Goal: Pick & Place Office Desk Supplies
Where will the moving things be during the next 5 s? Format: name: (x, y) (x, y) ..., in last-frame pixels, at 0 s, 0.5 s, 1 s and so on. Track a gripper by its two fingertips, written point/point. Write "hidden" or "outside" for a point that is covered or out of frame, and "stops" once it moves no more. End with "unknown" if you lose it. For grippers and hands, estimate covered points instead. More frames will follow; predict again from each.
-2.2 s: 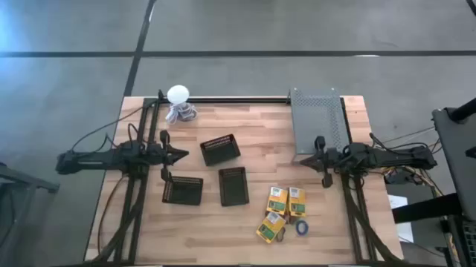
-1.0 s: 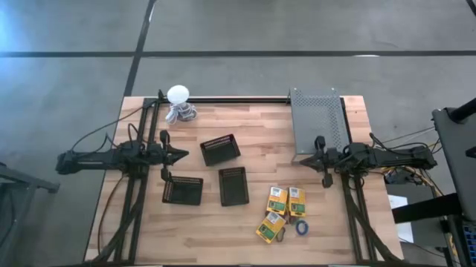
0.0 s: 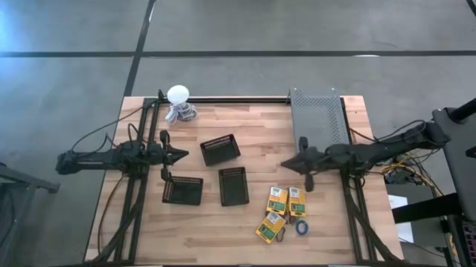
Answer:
black plastic basket: (220, 150) (220, 150) (220, 150) (220, 150) (220, 150) (221, 150) (225, 152) (227, 161) (230, 161) (246, 152) (283, 122)
robot's left gripper: (189, 152)/(189, 153) (189, 152)/(189, 153) (186, 140)/(186, 141) (195, 132)/(197, 135) (206, 139)/(210, 147) (211, 144)/(212, 146) (216, 145)/(216, 146) (219, 152)/(219, 152) (221, 151)/(221, 151) (224, 140)/(225, 149) (218, 151)/(218, 159)
robot's right gripper: (279, 166)/(279, 166) (259, 180)/(259, 180) (253, 166)/(253, 166) (255, 159)/(255, 159) (254, 171)/(254, 171) (255, 178)/(255, 178) (247, 149)/(248, 145) (234, 149)/(233, 139) (233, 148)/(233, 145) (249, 147)/(249, 147) (306, 104)/(306, 104)

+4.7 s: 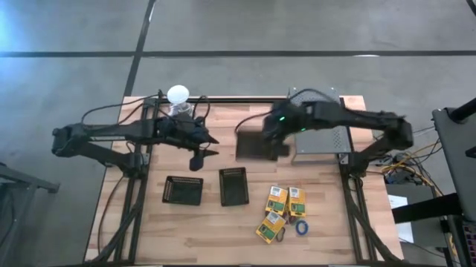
black plastic basket: (257, 145) (301, 106) (306, 103) (311, 101) (314, 99) (313, 99) (313, 100) (314, 100) stops
robot's left gripper: (218, 143)/(218, 152) (218, 153)/(218, 161) (217, 155)/(217, 163) stops
robot's right gripper: (268, 130)/(268, 130) (311, 99)/(311, 99) (319, 98)/(319, 98) (323, 98)/(323, 98) (323, 96)/(324, 93) (317, 92)/(322, 86) (305, 108)/(309, 102) (311, 112)/(311, 110) (319, 112)/(319, 111) (320, 111)/(320, 105) (305, 140)/(307, 133)

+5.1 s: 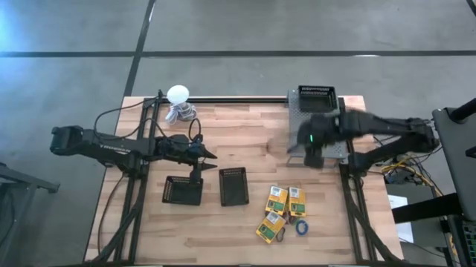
black plastic basket: (318, 99) (318, 99) (318, 99) (318, 99) (318, 99) (318, 98) (310, 96) (304, 96) (300, 96) stops
gray perforated metal shelf: (318, 127) (318, 127) (318, 127) (318, 127) (317, 127) (317, 126) (312, 126) (308, 126) (304, 127) stops
robot's right gripper: (303, 151)/(304, 144) (298, 184)/(301, 179) (287, 168)/(294, 164) (286, 161)/(293, 158) (286, 159)/(295, 155) (283, 154)/(290, 151) (286, 153)/(286, 153) (283, 153)/(284, 153) (276, 154)/(276, 154) (274, 155)/(275, 154) (272, 161)/(279, 157)

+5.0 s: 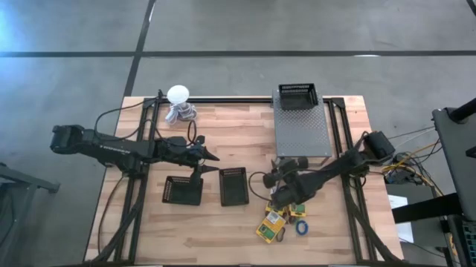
black plastic basket: (234, 186) (234, 186) (234, 186) (234, 186) (234, 186) (236, 187) (246, 171) (286, 137) (303, 126) stops
robot's left gripper: (220, 161)/(219, 169) (220, 162)/(219, 170) (218, 163)/(218, 172) (217, 163)/(217, 172) (215, 164)/(216, 172) (212, 164)/(213, 172) (210, 155)/(213, 163) stops
robot's right gripper: (272, 161)/(279, 157) (277, 188)/(282, 180) (238, 189)/(238, 179) (231, 174)/(230, 165) (231, 172)/(231, 171) (237, 175)/(237, 175) (255, 153)/(255, 153) (309, 128)/(309, 128) (319, 125)/(319, 125) (319, 122)/(323, 122) (308, 129)/(314, 125)

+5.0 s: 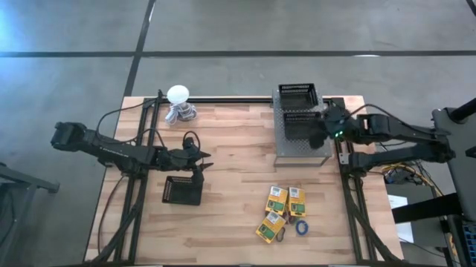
black plastic basket: (183, 191) (183, 191) (183, 191) (183, 191) (183, 191) (182, 190) (179, 189) (177, 187) (176, 187) (183, 191) (196, 199)
robot's left gripper: (211, 156)/(213, 164) (211, 156)/(214, 163) (211, 156)/(214, 163) (211, 156)/(213, 164) (211, 165)/(211, 174) (164, 179)/(169, 186) (169, 181)/(175, 186) (168, 182)/(175, 187) (154, 184)/(162, 188) (156, 183)/(163, 187) (179, 190)/(181, 192)
robot's right gripper: (308, 129)/(314, 125) (300, 146)/(302, 143) (299, 139)/(301, 137) (294, 146)/(296, 144) (261, 177)/(262, 174) (255, 185)/(256, 182) stops

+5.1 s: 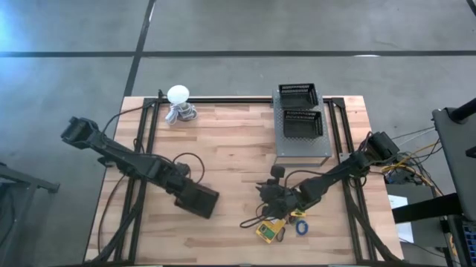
black plastic basket: (197, 200) (209, 190) (219, 186) (221, 186) (231, 192) (261, 186) (285, 177) (293, 165) (301, 152) (304, 147) (305, 144)
robot's left gripper: (182, 190)/(183, 191) (195, 177)/(196, 177) (206, 173)/(207, 174) (207, 173)/(208, 173) (214, 171)/(216, 178) (216, 167)/(218, 177) (219, 172)/(221, 181) stops
robot's right gripper: (256, 186)/(257, 184) (247, 190)/(248, 187) (228, 182)/(230, 173) (228, 178)/(229, 173) (233, 179)/(233, 179) (248, 191)/(248, 191) (295, 157)/(295, 157) (303, 143)/(303, 143) (304, 137)/(304, 137) (305, 135)/(305, 135) (305, 134)/(306, 130)

